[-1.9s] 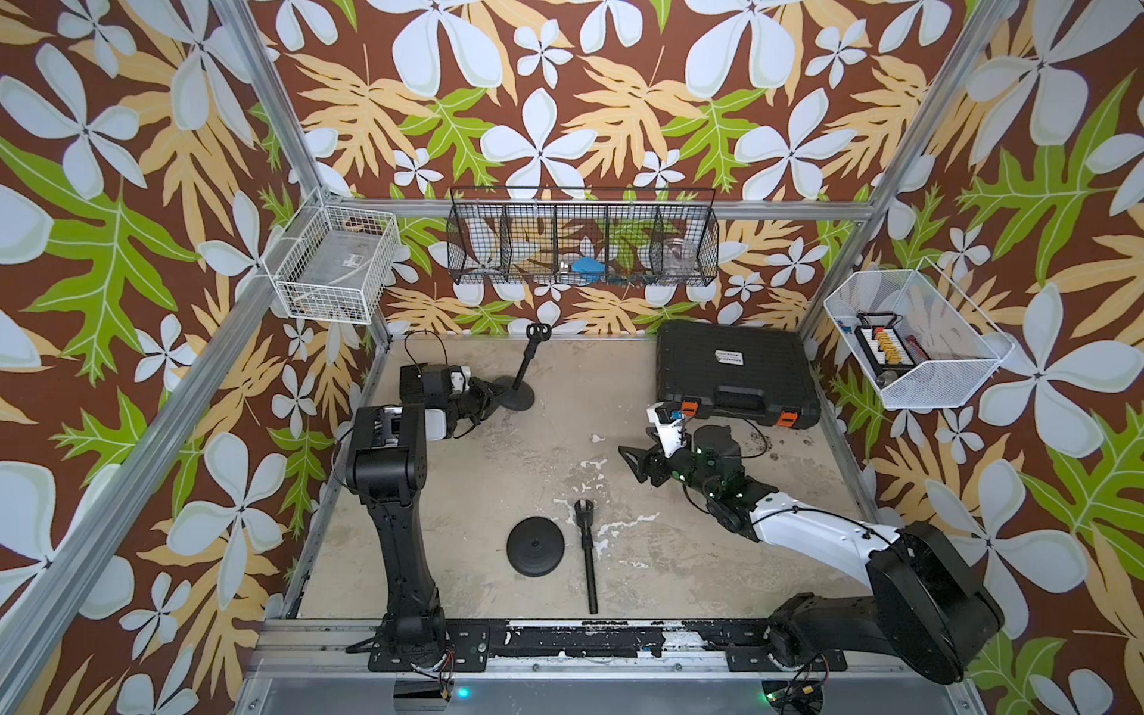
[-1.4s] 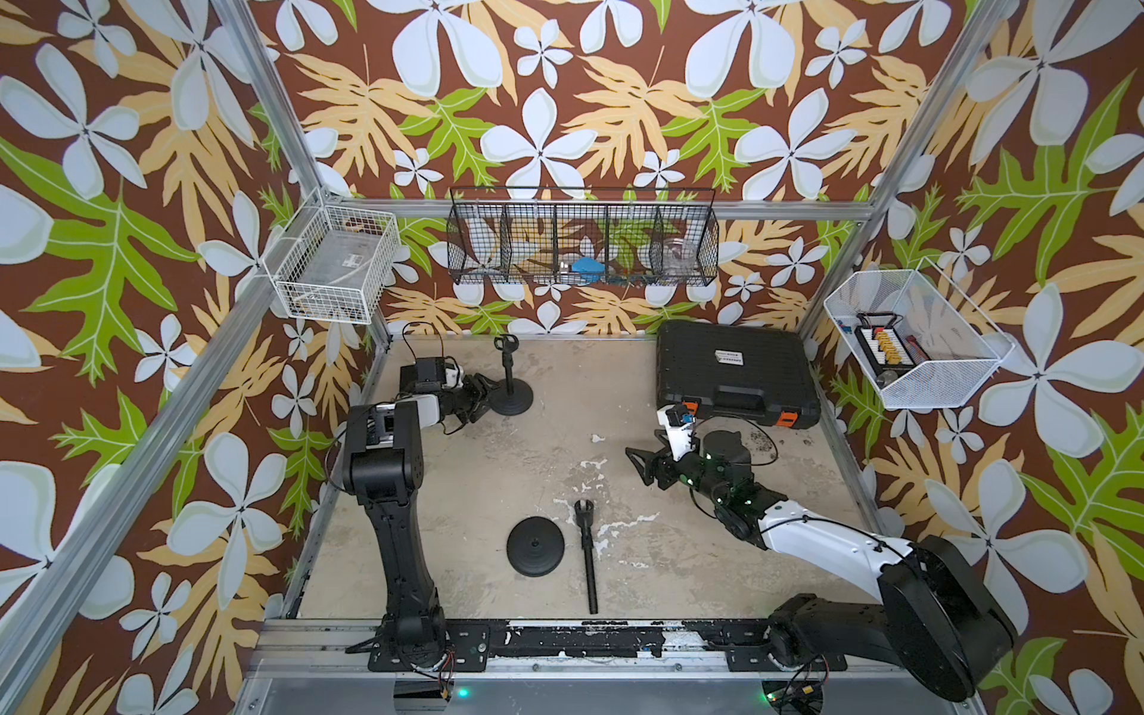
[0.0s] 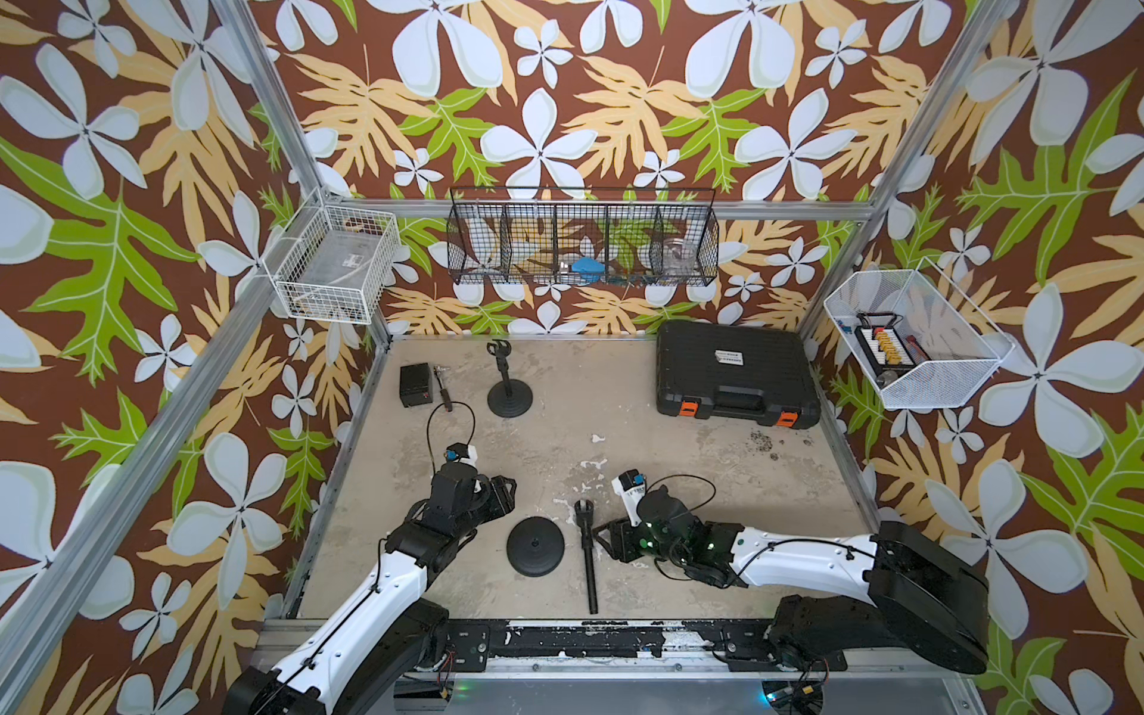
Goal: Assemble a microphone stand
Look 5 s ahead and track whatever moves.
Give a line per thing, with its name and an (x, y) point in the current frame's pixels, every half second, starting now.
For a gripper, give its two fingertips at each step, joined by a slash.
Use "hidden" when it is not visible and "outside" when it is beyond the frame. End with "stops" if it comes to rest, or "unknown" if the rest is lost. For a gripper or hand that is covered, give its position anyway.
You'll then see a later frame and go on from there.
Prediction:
round black base: (534, 545) (534, 545) (534, 545) (534, 545) (534, 545) (534, 545) (534, 545) (534, 545) (534, 545) (539, 541) (561, 520)
black pole with microphone clip: (588, 554) (588, 554) (588, 554) (585, 488) (653, 415) (672, 390) (681, 389) (690, 390) stops
robot's left gripper: (492, 493)/(515, 484) (496, 492)/(519, 484) (496, 493)/(519, 484) (497, 491)/(519, 483) (511, 501)/(532, 496) (523, 506)/(546, 505) (531, 529)/(558, 527) (540, 536)/(569, 533) (536, 542)/(565, 540) (538, 545)/(567, 543) (564, 523)/(591, 518)
robot's right gripper: (593, 533)/(610, 527) (581, 540)/(598, 535) (574, 538)/(588, 533) (568, 493)/(576, 490) (644, 394)/(654, 389) (663, 369)/(673, 364) (673, 372)/(683, 368) stops

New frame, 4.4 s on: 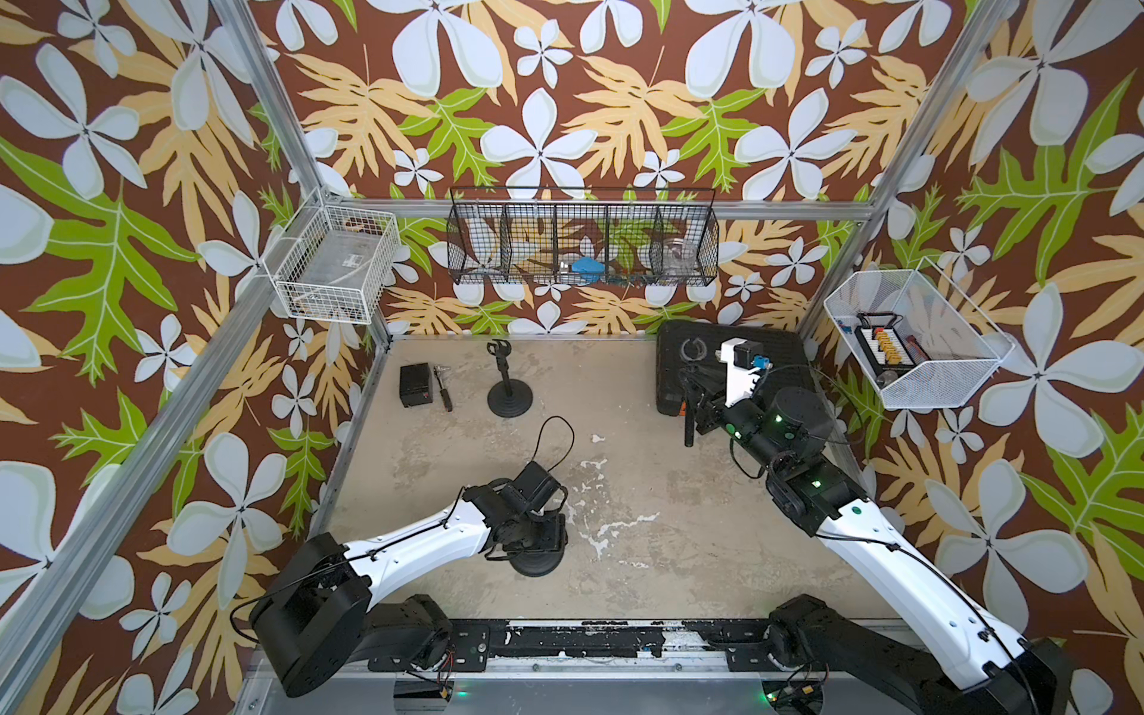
round black base: (534, 545) (557, 524) (597, 470) stops
black pole with microphone clip: (690, 390) (690, 393) (692, 395) (678, 392) (648, 384) (639, 387) (633, 380) stops
robot's left gripper: (538, 545)/(567, 543) (545, 539)/(574, 534) (599, 467)/(623, 465) (597, 418)/(624, 420) (593, 425)/(613, 441) (619, 414)/(633, 432) (639, 417)/(644, 423) (626, 389)/(631, 393) (624, 404)/(628, 408) stops
robot's right gripper: (681, 371)/(690, 367) (681, 375)/(690, 371) (681, 378)/(690, 374) (671, 379)/(679, 375) (638, 365)/(643, 359) (629, 374)/(633, 367) (628, 375)/(630, 368) (639, 376)/(655, 356) (630, 383)/(643, 363) (627, 384)/(637, 370) (624, 380)/(634, 367)

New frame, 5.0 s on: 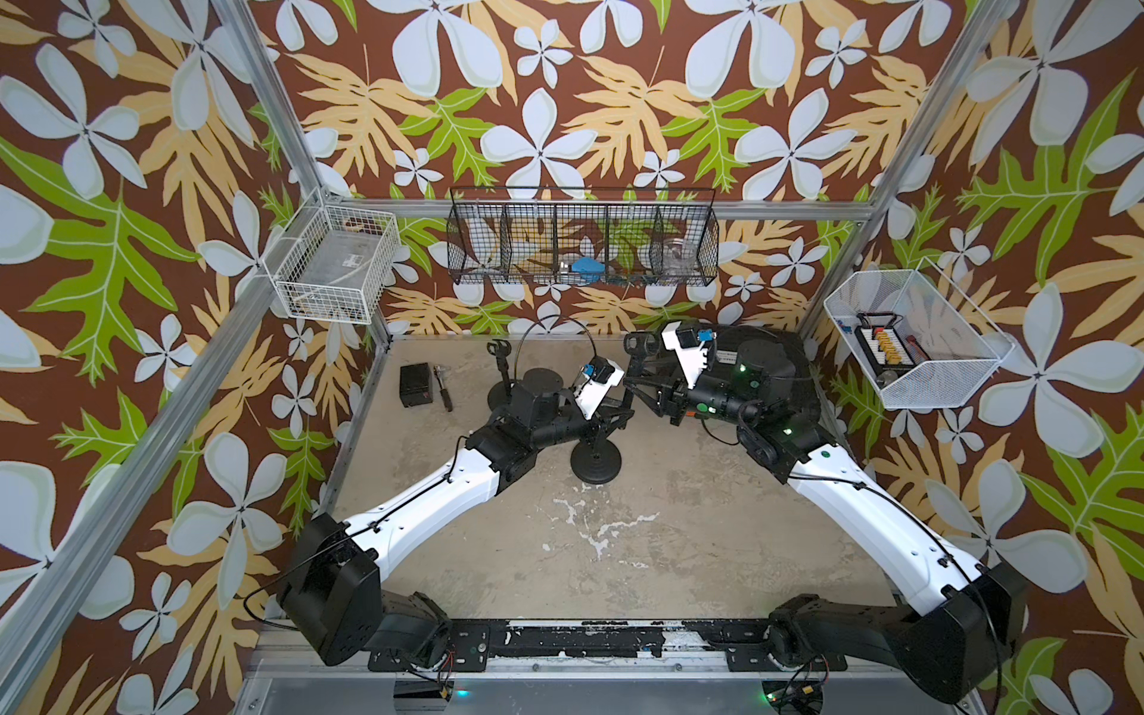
black pole with microphone clip: (631, 375) (633, 375) (633, 386) (629, 411) (613, 420) (608, 425) (613, 420) (624, 422) (628, 423) (628, 425) (620, 434)
robot's left gripper: (629, 408)/(633, 412) (629, 408)/(633, 413) (619, 404)/(636, 421) (571, 443)/(594, 452) (552, 458)/(574, 461) (555, 462)/(577, 464) (568, 455)/(589, 457) (569, 447)/(592, 451) (574, 448)/(597, 453) (573, 458)/(596, 465) (576, 449)/(602, 457)
robot's right gripper: (624, 380)/(634, 367) (628, 372)/(635, 363) (630, 376)/(635, 369) (627, 406)/(633, 400) (610, 416)/(615, 409) (603, 419)/(608, 413) (609, 414)/(615, 409) (622, 416)/(629, 412) (624, 417)/(631, 412) (624, 419)/(631, 414) (615, 430)/(621, 424)

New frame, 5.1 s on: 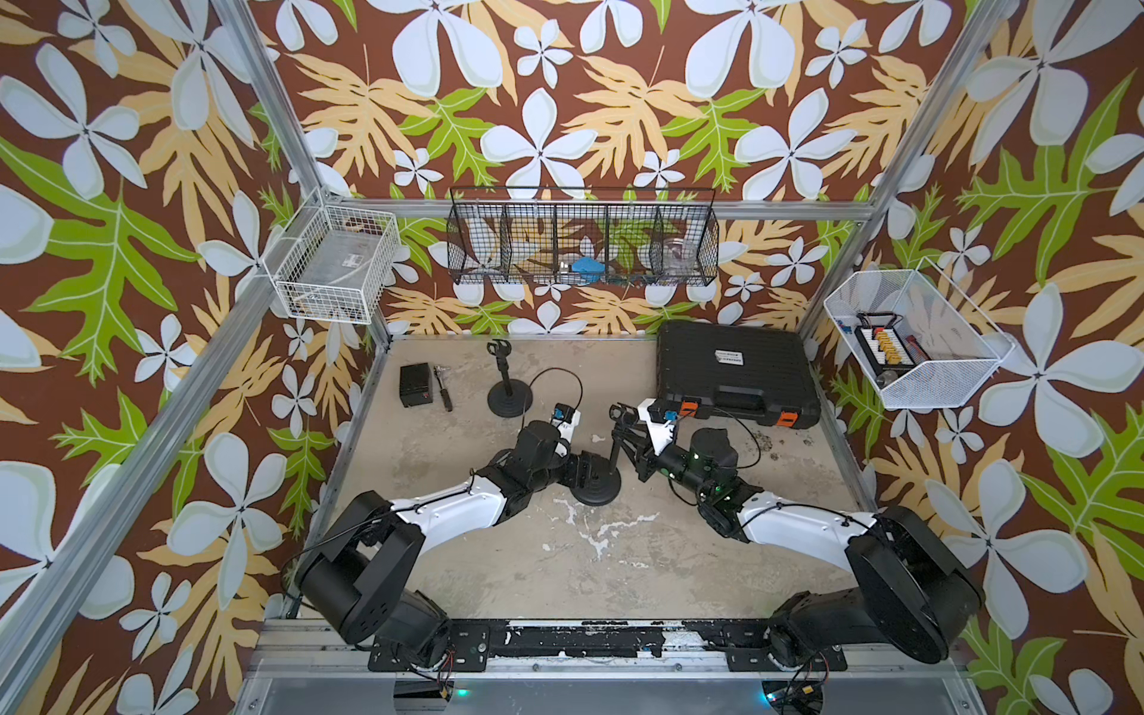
black pole with microphone clip: (618, 436) (604, 445) (601, 447) (600, 447) (599, 447) (599, 452) (597, 452) (592, 454) (589, 459) (587, 464) (584, 469)
robot's left gripper: (572, 451)/(598, 459) (555, 472)/(581, 478) (556, 483)/(581, 488) (557, 482)/(581, 486) (557, 483)/(581, 487) (559, 477)/(582, 486) (563, 470)/(586, 485) (574, 468)/(593, 487) (575, 472)/(593, 490) stops
robot's right gripper: (613, 431)/(619, 426) (597, 441)/(603, 434) (595, 442)/(601, 435) (592, 441)/(598, 435) (592, 443)/(598, 437) (594, 450)/(600, 443) (593, 450)/(598, 443) (587, 454)/(592, 446) (587, 461)/(592, 454) (583, 466)/(587, 459) (580, 471)/(584, 463)

